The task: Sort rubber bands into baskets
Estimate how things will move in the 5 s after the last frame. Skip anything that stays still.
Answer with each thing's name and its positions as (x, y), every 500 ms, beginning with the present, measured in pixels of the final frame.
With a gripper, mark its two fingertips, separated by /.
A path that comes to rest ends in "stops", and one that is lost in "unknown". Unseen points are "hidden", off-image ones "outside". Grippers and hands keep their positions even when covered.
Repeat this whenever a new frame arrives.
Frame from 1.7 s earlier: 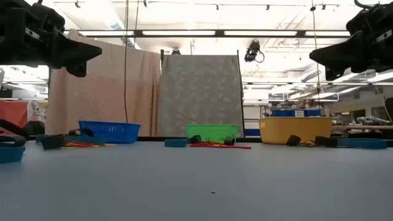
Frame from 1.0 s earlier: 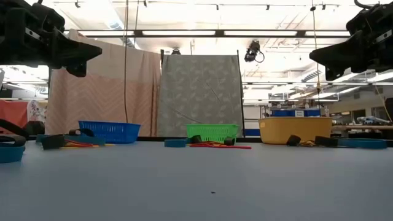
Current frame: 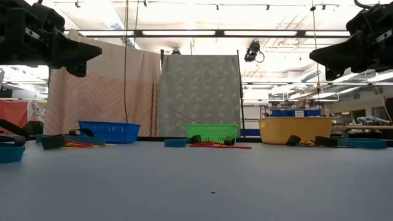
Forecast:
black rubber band: (326, 141) (326, 141) (326, 141) (326, 141) (326, 141) (326, 141) (326, 141) (326, 141) (326, 141) (315, 120) (294, 98)
robot's right gripper: (311, 55)/(309, 57) (311, 55)/(309, 57) (311, 55)/(309, 57) (308, 50)/(306, 52) (327, 7)/(326, 11) (292, 81)/(294, 82) (302, 108)/(309, 110) (308, 131)/(325, 132) (317, 142)/(329, 141) (326, 121)/(327, 121) (285, 100)/(285, 100)

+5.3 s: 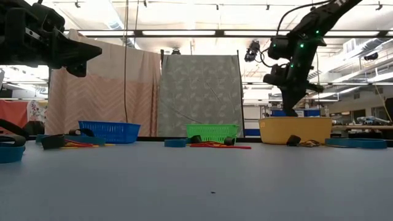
black rubber band: (294, 141) (294, 141) (294, 141) (294, 141) (291, 141) (276, 125) (285, 104) (290, 113) hidden hidden hidden
robot's right gripper: (284, 111)/(287, 111) (281, 99)/(296, 103) (285, 106)/(303, 110) (285, 136)/(304, 137) (285, 140)/(297, 141) (279, 120)/(280, 121) (290, 104)/(291, 104) (289, 110)/(297, 111) (283, 100)/(299, 104) (256, 73)/(266, 84) (248, 64)/(257, 76)

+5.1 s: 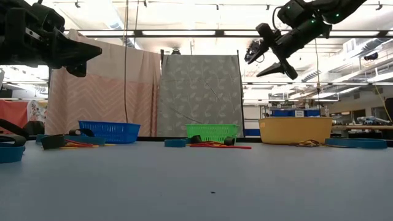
robot's right gripper: (247, 63)/(256, 75) (240, 44)/(247, 62) outside/(350, 29) outside outside outside outside outside outside outside outside

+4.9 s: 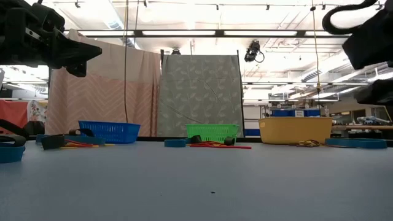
black rubber band: hidden (287, 83) (288, 94) hidden hidden hidden hidden hidden hidden hidden hidden
black rubber band: hidden hidden hidden hidden hidden hidden hidden hidden hidden (301, 59) (288, 74)
robot's right gripper: outside (300, 71)/(300, 71) (294, 99)/(294, 99) (291, 108)/(302, 106) (281, 77)/(294, 88) (368, 27)/outside outside outside outside (331, 52)/(332, 52) (267, 71)/(267, 72)

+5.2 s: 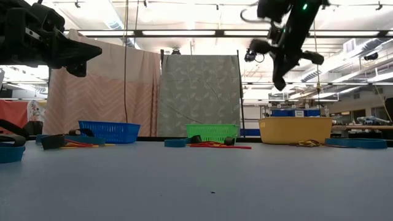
black rubber band: (279, 83) (285, 108) hidden hidden hidden hidden hidden hidden hidden hidden hidden
black rubber band: (82, 133) (82, 133) (82, 133) (82, 133) (82, 133) (82, 133) (82, 133) (82, 133) (82, 133) (82, 133) (122, 98)
robot's left gripper: (100, 52)/(100, 51) (100, 52)/(100, 51) (100, 52)/(100, 51) (100, 52)/(100, 51) (100, 18)/(99, 18) (111, 12)/(111, 10) (78, 96)/(88, 93) (76, 126)/(88, 127) (71, 134)/(83, 134) (81, 137)/(90, 137) (117, 109)/(118, 109)
robot's right gripper: (275, 82)/(276, 82) (279, 108)/(280, 108) (275, 108)/(285, 109) (259, 65)/(273, 75) (264, 15)/(275, 32) (262, 21)/(273, 36) (261, 28)/(271, 41) (259, 30)/(268, 44) (259, 30)/(268, 44) (259, 30)/(268, 44) (255, 26)/(264, 40)

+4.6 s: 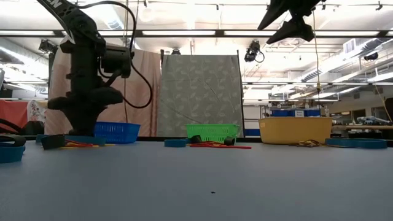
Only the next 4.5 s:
black rubber band: (82, 133) (133, 90) (201, 91) (270, 93) (279, 109) hidden hidden hidden hidden hidden
robot's left gripper: (81, 137)/(86, 137) (141, 93)/(141, 93) (225, 94)/(225, 94) (275, 97)/(276, 96) (275, 110)/(284, 105) (269, 106)/(282, 99) (258, 79)/(263, 63) (234, 71)/(240, 55) (202, 62)/(208, 45) (161, 75)/(164, 53)
robot's right gripper: (258, 30)/(267, 43) (252, 21)/(260, 36) outside outside outside outside outside outside outside outside

